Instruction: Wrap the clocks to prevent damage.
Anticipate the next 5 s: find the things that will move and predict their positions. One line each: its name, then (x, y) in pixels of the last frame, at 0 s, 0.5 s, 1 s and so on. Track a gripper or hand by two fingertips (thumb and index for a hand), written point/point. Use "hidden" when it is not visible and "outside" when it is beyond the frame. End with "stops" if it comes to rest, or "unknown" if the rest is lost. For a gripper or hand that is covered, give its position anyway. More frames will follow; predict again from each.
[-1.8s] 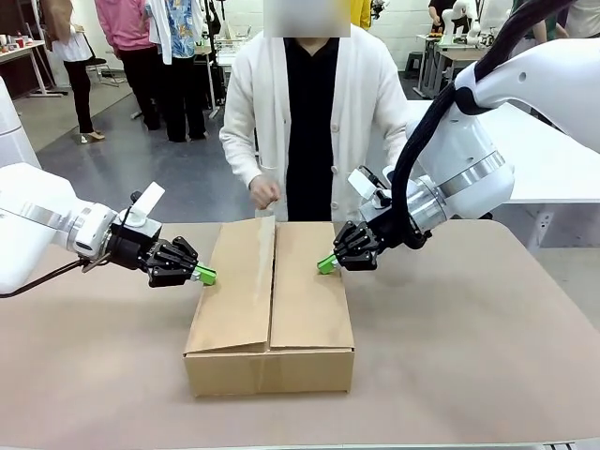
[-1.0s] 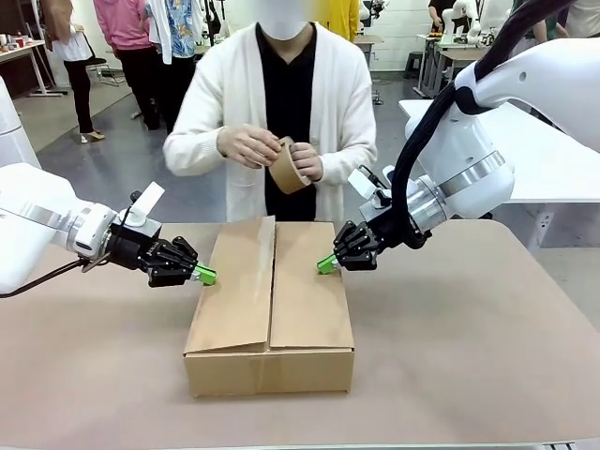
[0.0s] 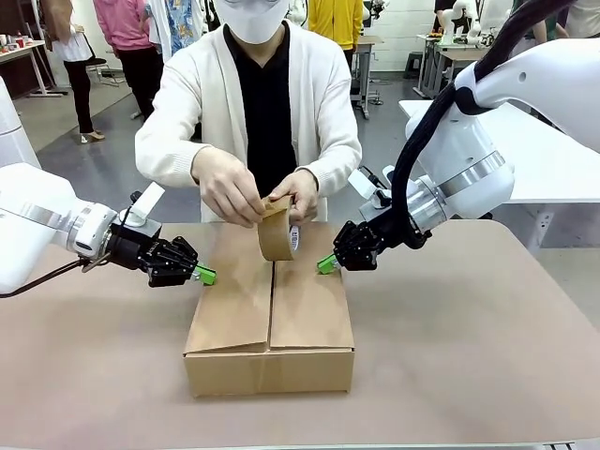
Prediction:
brown tape roll: (278, 231) (280, 242) (275, 247) (269, 248) (270, 249) (268, 250) (267, 251) (269, 247) (270, 232) (271, 211) (272, 198)
hand on the left: (262, 206)/(264, 215) (268, 244)/(272, 253) (266, 277)/(269, 287) (263, 316)/(266, 326) (265, 344)/(268, 356) (270, 352)/(271, 366) (275, 360)/(274, 376) (294, 343)/(278, 367) (300, 333)/(278, 369) stops
hand on the right: (271, 197)/(291, 214) (274, 216)/(295, 232) (270, 222)/(291, 240) (266, 226)/(285, 244) (268, 237)/(287, 252) (267, 239)/(286, 254) (266, 241)/(285, 256) (267, 232)/(285, 248) (269, 208)/(285, 225) (270, 188)/(284, 205) (271, 176)/(284, 192)

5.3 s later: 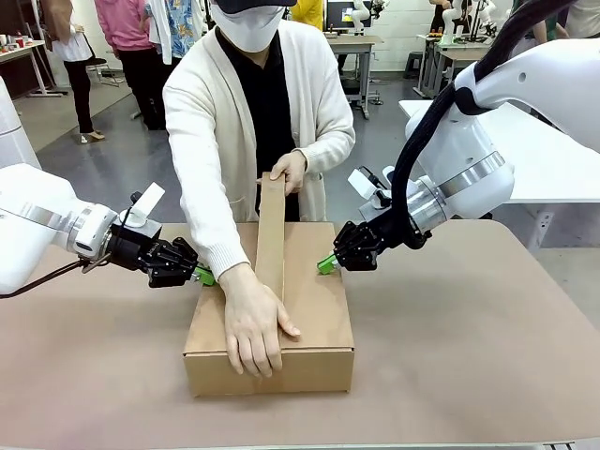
brown tape roll: (273, 197) (273, 199) (272, 211) (274, 221) (275, 224) (276, 222) (301, 214) (411, 227) (477, 237) stops
hand on the left: (299, 335)/(278, 368) (299, 335)/(278, 368) (300, 336)/(279, 368) (301, 335)/(281, 372) (300, 284)/(289, 315) (289, 222)/(292, 238) (286, 225)/(291, 232) (278, 224)/(283, 232) (262, 211)/(262, 219) (241, 200)/(234, 209) (232, 220)/(225, 231)
hand on the right: (273, 176)/(285, 192) (274, 184)/(285, 198) (273, 201)/(284, 212) (274, 213)/(287, 220) (275, 216)/(288, 221) (278, 211)/(288, 219) (299, 200)/(311, 213) (400, 212)/(412, 220) (460, 219)/(472, 225) outside outside

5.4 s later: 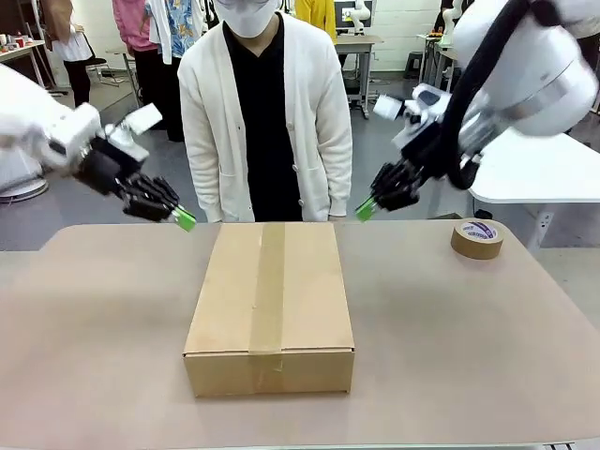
brown cardboard box: (270, 310) (270, 310) (270, 310) (274, 292) (299, 251) (330, 207) (360, 162) (420, 138) (459, 127) (487, 130) (514, 137)
hand on the left: (225, 237)/(218, 249) (231, 194)/(225, 204) (219, 230)/(211, 256) (228, 220)/(218, 249) (250, 191)/(244, 217) (274, 161)/(273, 184) (297, 131)/(302, 151) (367, 121)/(382, 138) (420, 118)/(440, 132) (455, 123)/(475, 135) (486, 130)/(505, 141)
hand on the right: (330, 231)/(337, 243) (332, 202)/(340, 212) (339, 228)/(346, 265) (332, 220)/(345, 255) (339, 191)/(352, 219) (351, 160)/(361, 182) (363, 128)/(370, 145) (392, 108)/(401, 115) (418, 101)/(427, 110) (442, 104)/(450, 112) (466, 107)/(473, 115)
robot's left gripper: (196, 228)/(196, 228) (134, 196)/(134, 196) (97, 186)/(97, 186) (103, 190)/(103, 190) (103, 190)/(103, 190) (103, 188)/(103, 188) (98, 172)/(98, 172) (104, 162)/(104, 162) (70, 124)/(85, 117) (24, 117)/(54, 106) (22, 114)/(54, 102)
robot's right gripper: (357, 219)/(357, 219) (425, 190)/(425, 190) (444, 185)/(444, 185) (442, 189)/(442, 189) (442, 189)/(442, 189) (442, 189)/(442, 189) (442, 189)/(442, 189) (440, 181)/(440, 181) (462, 139)/(466, 142) (480, 151)/(492, 155) (488, 131)/(512, 142)

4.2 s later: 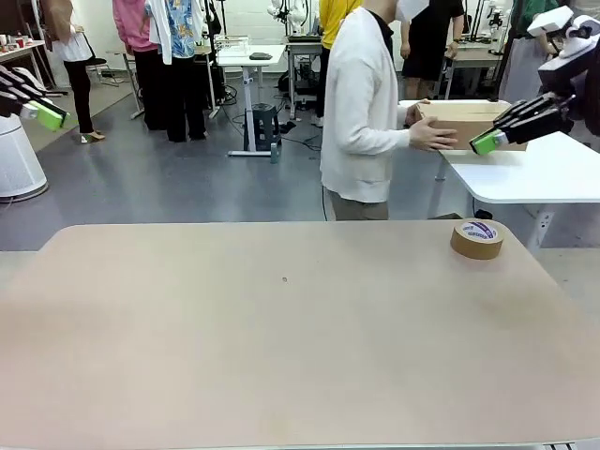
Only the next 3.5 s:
brown cardboard box: (471, 127) (498, 133) (525, 140) stops
hand on the left: (437, 119)/(457, 131) (468, 126)/(487, 137) (499, 132)/(517, 143) (501, 137)/(517, 149) (504, 142)/(517, 154) stops
hand on the right: (427, 101)/(436, 110) (452, 105)/(459, 113) (476, 109)/(483, 116) (474, 113)/(482, 121) (471, 118)/(481, 125) stops
robot's left gripper: (40, 126)/(70, 113) (31, 114)/(54, 105) (20, 114)/(54, 102) stops
robot's right gripper: (474, 142)/(488, 150) (483, 144)/(500, 150) (488, 130)/(512, 140) stops

